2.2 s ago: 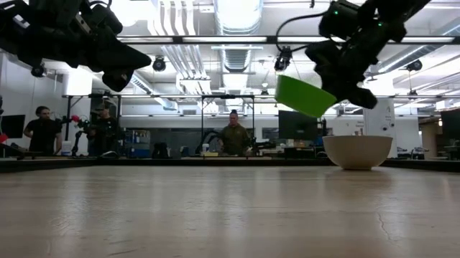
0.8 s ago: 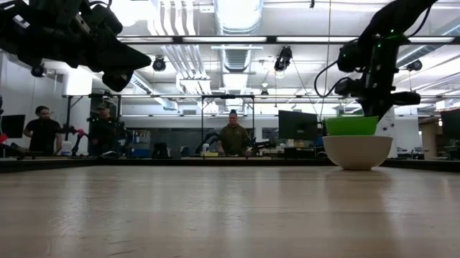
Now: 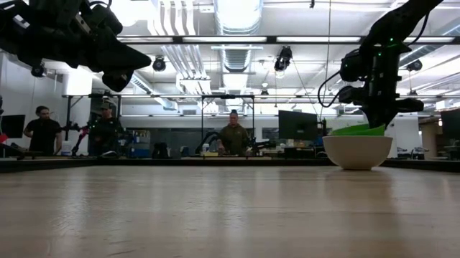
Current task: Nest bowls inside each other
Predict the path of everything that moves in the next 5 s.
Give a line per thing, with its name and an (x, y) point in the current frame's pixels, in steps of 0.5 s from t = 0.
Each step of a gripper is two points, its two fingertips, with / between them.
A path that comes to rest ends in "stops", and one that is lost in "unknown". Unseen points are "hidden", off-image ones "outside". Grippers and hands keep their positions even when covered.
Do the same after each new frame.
robot's right gripper: (374, 137)/(375, 137) (371, 133)/(376, 134) (369, 125)/(375, 126) (377, 132)/(381, 132) (372, 123)/(376, 124) (367, 87)/(370, 89) (376, 59)/(378, 62) (391, 45)/(393, 49) (358, 39)/(359, 43) (342, 27)/(341, 31) outside/(355, 7)

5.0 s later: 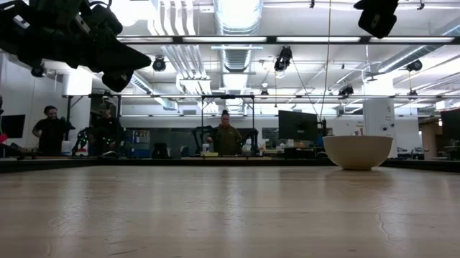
robot's right gripper: outside/(355, 7) outside outside outside outside outside outside outside outside outside outside

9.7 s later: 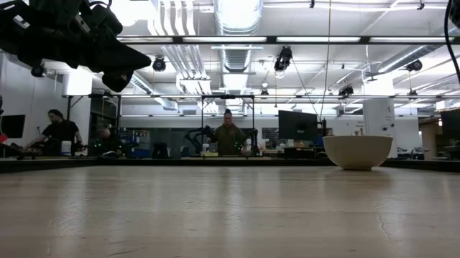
red bowl: hidden (459, 11) (416, 23) (360, 40) (342, 61) (348, 75) (353, 91) (354, 113) (355, 122) (356, 130) (357, 137)
robot's right gripper: outside outside (425, 44)/(425, 45) (365, 52)/(365, 53) (356, 67)/(356, 67) (362, 80)/(363, 80) (372, 93)/(372, 93) (371, 114)/(371, 114) (372, 121)/(373, 121) (372, 130)/(372, 130) (377, 138)/(377, 138)

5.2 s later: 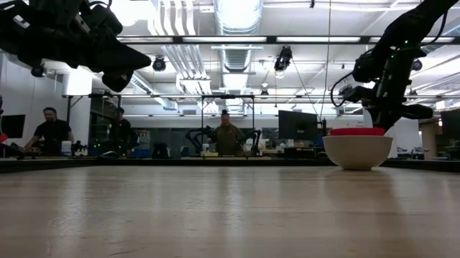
robot's right gripper: (375, 138)/(376, 138) (374, 137)/(377, 138) (368, 131)/(373, 133) (359, 104)/(363, 106) (354, 70)/(357, 73) (362, 35)/(362, 38) outside outside outside (393, 15)/(392, 15) (372, 32)/(372, 32)

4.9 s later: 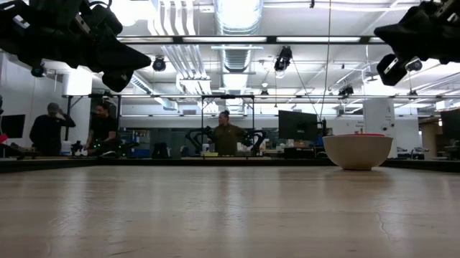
robot's right gripper: (376, 31)/(376, 31) (364, 44)/(364, 44) (360, 54)/(360, 54) (356, 73)/(356, 73) stops

